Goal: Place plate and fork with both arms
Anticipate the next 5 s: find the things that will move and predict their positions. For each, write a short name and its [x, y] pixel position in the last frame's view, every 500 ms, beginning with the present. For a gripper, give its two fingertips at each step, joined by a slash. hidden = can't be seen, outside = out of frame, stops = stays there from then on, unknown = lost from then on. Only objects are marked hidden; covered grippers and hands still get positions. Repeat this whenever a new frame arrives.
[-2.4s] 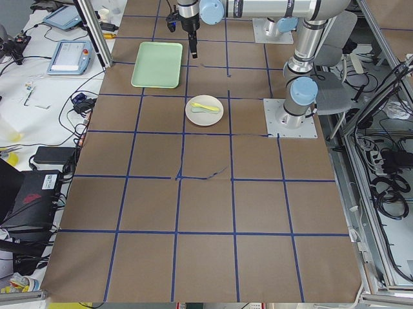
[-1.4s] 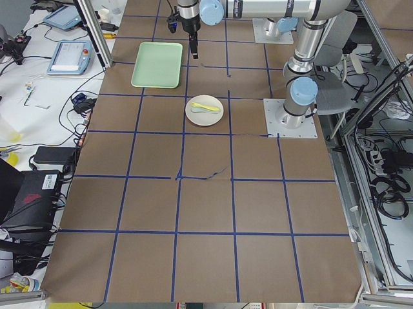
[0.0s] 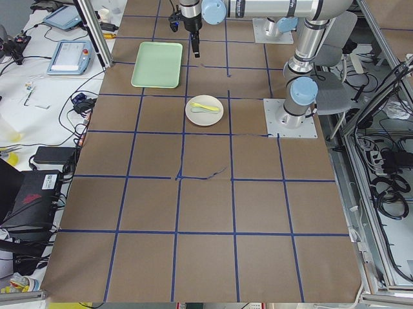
white round plate: [205, 110] [205, 110] [205, 110] [205, 110] [205, 110] [205, 110] [205, 110] [204, 110] [199, 104] [190, 93] [181, 83]
yellow plastic fork: [205, 107] [205, 107] [205, 107] [205, 107] [205, 107] [205, 107] [205, 107] [205, 107] [200, 101] [190, 90] [181, 79]
pale green spoon: [205, 111] [205, 111] [205, 111] [205, 111] [205, 111] [205, 111] [205, 111] [204, 111] [199, 104] [190, 94] [181, 83]
robot's left gripper: [197, 58]/[197, 46] [197, 58]/[197, 46] [195, 60]/[196, 48] [194, 82]/[193, 69] [199, 114]/[199, 99] [203, 128]/[204, 114] [205, 130]/[205, 118] [205, 130]/[205, 121] [202, 125]/[202, 124] [194, 115]/[194, 114] [180, 95]/[180, 94]

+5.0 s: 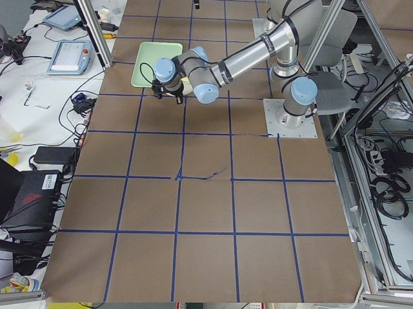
white round plate: [181, 83] [171, 72] [160, 62] stops
yellow plastic fork: [181, 79] hidden hidden hidden hidden hidden [158, 59] stops
pale green spoon: [181, 83] hidden hidden hidden hidden hidden [157, 62] stops
robot's left gripper: [181, 96]/[180, 95] [164, 76]/[164, 75] [161, 71]/[161, 70] [160, 72]/[160, 71] [159, 74]/[159, 70] [157, 76]/[156, 63] [167, 80]/[168, 67] [184, 69]/[185, 57] [192, 67]/[192, 55] stops
robot's right gripper: [197, 9]/outside [197, 9]/outside [197, 9]/outside [197, 9]/outside [197, 9]/outside [191, 10]/[191, 1] [180, 15]/[182, 7] [171, 28]/[173, 21] [164, 39]/[166, 34] [161, 48]/[163, 43] [159, 53]/[161, 48]

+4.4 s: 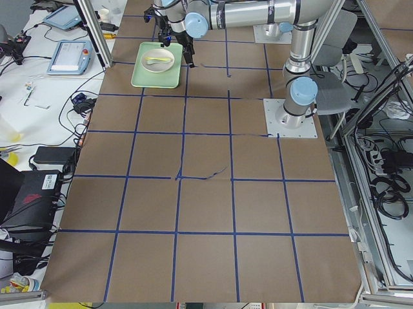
yellow plastic fork: [158, 59] [158, 59] [158, 59] [158, 59] [158, 59] [158, 58] [158, 55] [158, 50] [158, 46] stops
robot's right gripper: [162, 47]/[163, 42] [159, 52]/[161, 47] [159, 55]/[161, 51] [160, 59]/[162, 55] [161, 60]/[162, 56] [161, 61]/[162, 58] [161, 58]/[162, 58] [159, 49]/[159, 48] [160, 41]/[160, 40] [163, 46]/[163, 45] [164, 49]/[164, 48]

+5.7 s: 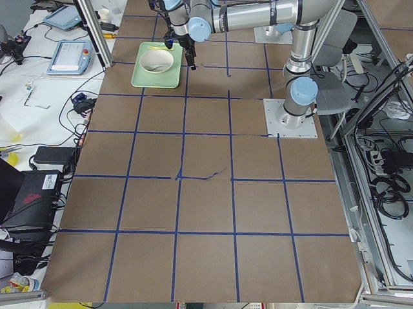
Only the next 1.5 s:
robot's left gripper: [194, 70]/[194, 58] [192, 65]/[191, 53] [188, 55]/[187, 43] [189, 54]/[188, 41]
robot's right gripper: [169, 32]/[168, 24] [181, 10]/[180, 1] [189, 1]/outside [193, 4]/outside

